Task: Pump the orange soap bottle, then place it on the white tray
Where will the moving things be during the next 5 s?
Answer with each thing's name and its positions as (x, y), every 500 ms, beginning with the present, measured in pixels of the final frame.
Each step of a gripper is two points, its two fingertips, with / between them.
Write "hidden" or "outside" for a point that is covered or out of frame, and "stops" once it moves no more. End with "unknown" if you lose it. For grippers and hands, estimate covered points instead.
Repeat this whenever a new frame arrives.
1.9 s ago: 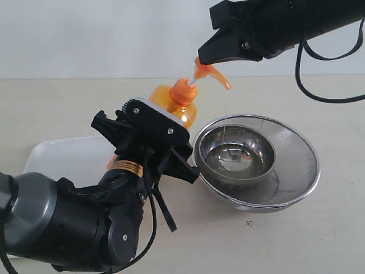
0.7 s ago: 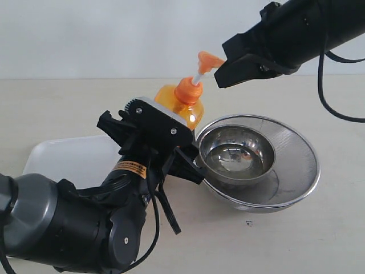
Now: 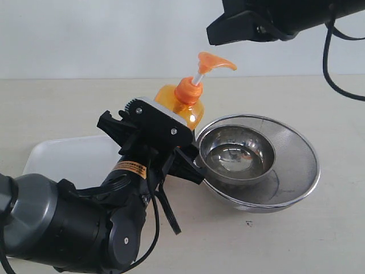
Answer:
orange soap pump bottle: (161, 133) (161, 133) (161, 133) (162, 133) (162, 133) (160, 133) (158, 133) (156, 134) (159, 132) (163, 129) (160, 121)
robot's left gripper: (154, 107)/(189, 127) (154, 107)/(189, 127) (154, 107)/(189, 127) (155, 107)/(190, 127) (155, 107)/(190, 127) (153, 106)/(188, 126) (153, 106)/(188, 126) (151, 106)/(186, 127) (154, 105)/(189, 125) (151, 105)/(189, 120) (149, 96)/(189, 107)
robot's right gripper: (207, 33)/(207, 33) (211, 48)/(211, 48) (213, 41)/(213, 41) (210, 46)/(210, 46) (205, 56)/(205, 56) (201, 61)/(201, 61) (205, 67)/(205, 67) (203, 75)/(203, 75) (217, 50)/(217, 50) (251, 29)/(251, 29) (275, 79)/(275, 79)

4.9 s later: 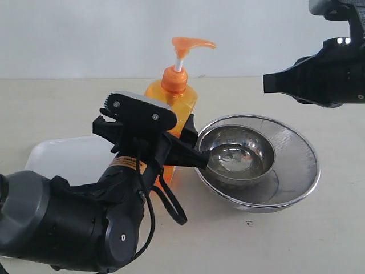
orange soap pump bottle: (163, 127) (151, 98) (131, 90) (81, 100) (39, 120) (49, 128) (60, 135) (63, 139) stops
robot's left gripper: (151, 103)/(190, 115) (132, 77)/(175, 83) (107, 70)/(153, 72) (52, 80)/(100, 79) (8, 100)/(56, 96) (27, 113)/(72, 111) (35, 118)/(79, 118) (39, 118)/(83, 117) (32, 110)/(85, 110) (28, 110)/(83, 112) (29, 117)/(93, 118)
robot's right gripper: (275, 80)/(275, 80) (281, 94)/(281, 94) (285, 99)/(285, 99) (284, 100)/(284, 100) (284, 101)/(284, 101) (282, 104)/(282, 104) stops

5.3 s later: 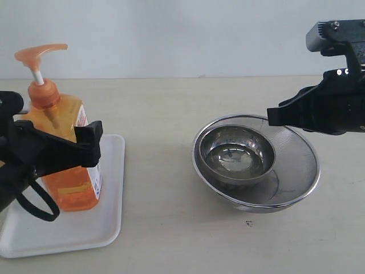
orange soap pump bottle: (63, 143) (55, 145) (48, 146) (52, 146) (60, 146) stops
robot's left gripper: (36, 123)/(99, 124) (3, 136)/(72, 139) outside/(59, 144) (12, 134)/(78, 135) outside/(46, 139) outside outside outside outside outside outside

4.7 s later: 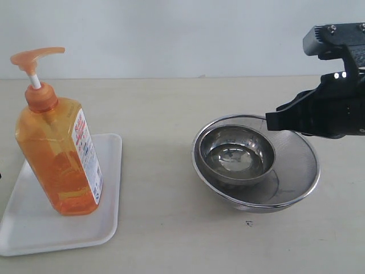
orange soap pump bottle: (60, 146) (61, 146) (62, 146) (62, 146) (62, 146) (66, 146) (78, 146) (83, 147) stops
white tray: (64, 195) (64, 195) (64, 195) (64, 195) (64, 195) (69, 194) (78, 195) (83, 195) stops
robot's left gripper: outside outside (1, 159)/(4, 158) (0, 171)/(3, 170) (10, 176)/(13, 176) (17, 177)/(20, 177) (29, 175)/(31, 175) (37, 169)/(40, 169) (17, 156)/(19, 156) outside outside

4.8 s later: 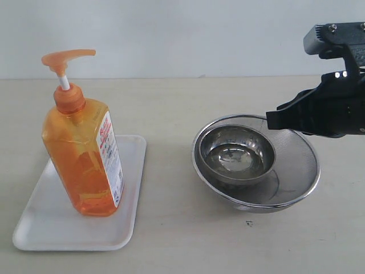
robot's right gripper: (279, 109)/(279, 109) (279, 109)/(279, 109) (279, 109)/(279, 109) (279, 109)/(279, 109) (279, 109)/(279, 109) (279, 109)/(279, 109) (299, 70)/(299, 70) outside outside outside outside

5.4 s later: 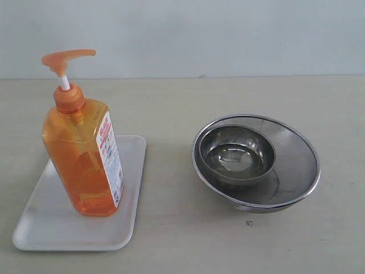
robot's left gripper: outside outside outside outside outside outside outside/(0, 96) outside/(46, 102) (25, 84)/(69, 97) (63, 79)/(104, 93) (75, 79)/(93, 86)

